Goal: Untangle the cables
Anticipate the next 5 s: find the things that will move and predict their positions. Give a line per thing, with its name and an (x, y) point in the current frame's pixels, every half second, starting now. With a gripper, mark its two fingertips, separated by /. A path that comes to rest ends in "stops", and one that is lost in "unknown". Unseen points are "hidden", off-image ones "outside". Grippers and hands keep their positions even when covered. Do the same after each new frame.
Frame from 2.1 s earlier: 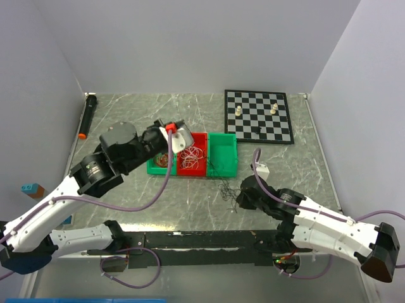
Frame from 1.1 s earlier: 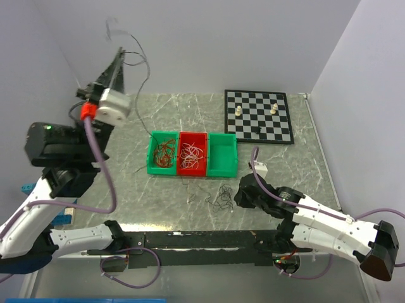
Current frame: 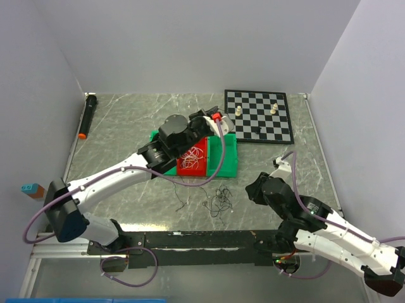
thin black cable: (221, 129) (222, 125) (219, 109) (224, 135) (211, 118) (204, 102) (209, 113) (214, 124) (222, 138) (225, 151) (224, 152)
robot's left gripper: (219, 108)/(219, 108) (220, 100)/(220, 100) (212, 85)/(212, 85) (215, 109)/(215, 109) (199, 92)/(199, 92) (195, 77)/(195, 77) (199, 91)/(199, 91) (202, 94)/(202, 94) (215, 110)/(215, 110) (228, 132)/(228, 132) (229, 141)/(229, 141)

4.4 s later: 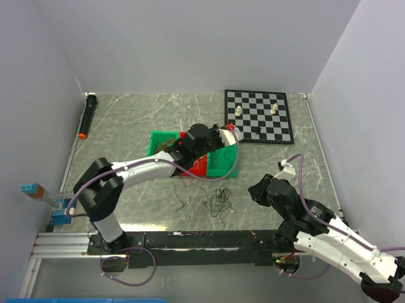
robot's left gripper: (227, 131)/(227, 131) (230, 141)/(230, 141) (218, 141)/(219, 144) (216, 129)/(224, 144) (212, 118)/(222, 134) (193, 150)/(196, 171) (200, 177)/(197, 194) (202, 181)/(198, 197) (203, 186)/(201, 191) (201, 189)/(201, 189) (201, 173)/(201, 173)
robot's right gripper: (249, 189)/(253, 190) (250, 189)/(253, 190) (249, 189)/(253, 190) (248, 189)/(251, 190) (246, 188)/(251, 190) (235, 193)/(244, 194) stops

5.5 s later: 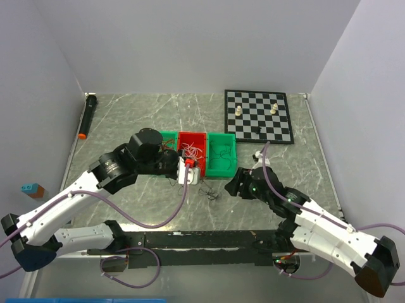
thin black cable: (187, 185) (191, 187) (188, 186) (189, 184) (201, 161) (197, 118) (167, 48) (189, 64) (215, 112) (222, 137) (222, 147)
thin black cable: (209, 193) (202, 203) (199, 203) (198, 200) (205, 188) (220, 185) (226, 205) (229, 195) (247, 165) (267, 161) (273, 159)
robot's left gripper: (198, 164)/(198, 164) (200, 161)/(200, 161) (197, 158)/(197, 158) (197, 156)/(197, 156) (197, 104)/(197, 104) (188, 67)/(188, 67) outside (165, 6)/(165, 6) (220, 80)/(220, 80) (234, 102)/(234, 102) (224, 118)/(224, 118)
robot's right gripper: (226, 186)/(238, 188) (212, 187)/(221, 185) (207, 203)/(216, 198) (197, 200)/(204, 196) (207, 197)/(207, 197) (222, 202)/(222, 202) (230, 212)/(230, 212) (232, 204)/(232, 204) (246, 171)/(246, 171) (267, 164)/(267, 164) (271, 163)/(271, 163)

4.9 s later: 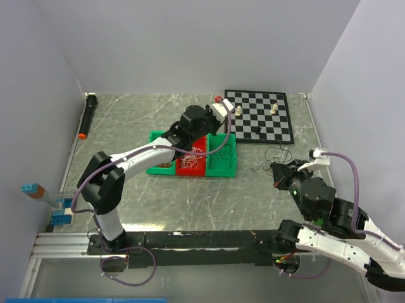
thin black cable: (222, 146) (223, 148) (222, 154) stops
thin black cable: (273, 159) (273, 159) (271, 159) (263, 159) (243, 156) (222, 150) (219, 151) (219, 154) stops
robot's left gripper: (226, 117)/(226, 117) (225, 120)/(225, 120) (230, 137)/(230, 137) (224, 133)/(236, 149) (204, 102)/(221, 116) (142, 76)/(164, 84) (131, 84)/(154, 92) (128, 88)/(150, 94) (126, 89)/(148, 95) stops
robot's right gripper: (271, 162)/(271, 162) (271, 163)/(271, 163) (271, 164)/(271, 164) (261, 163)/(261, 163) (247, 159)/(247, 159) (225, 150)/(225, 150) (224, 147)/(224, 147) (226, 150)/(226, 150) (224, 153)/(224, 153) (215, 144)/(231, 146) (235, 136)/(250, 143)

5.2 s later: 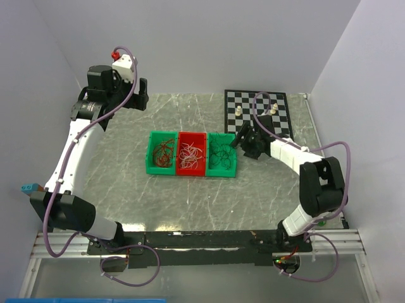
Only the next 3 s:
robot's left gripper: (126, 92)/(148, 98) (126, 95)/(148, 101) (126, 97)/(148, 103) (126, 99)/(148, 105) (127, 102)/(148, 108) stops
robot's right gripper: (230, 145)/(244, 153) (229, 142)/(237, 148) (232, 145)/(235, 147) (234, 146)/(237, 148) (232, 147)/(234, 148) (220, 149)/(221, 149) (213, 158)/(220, 159)

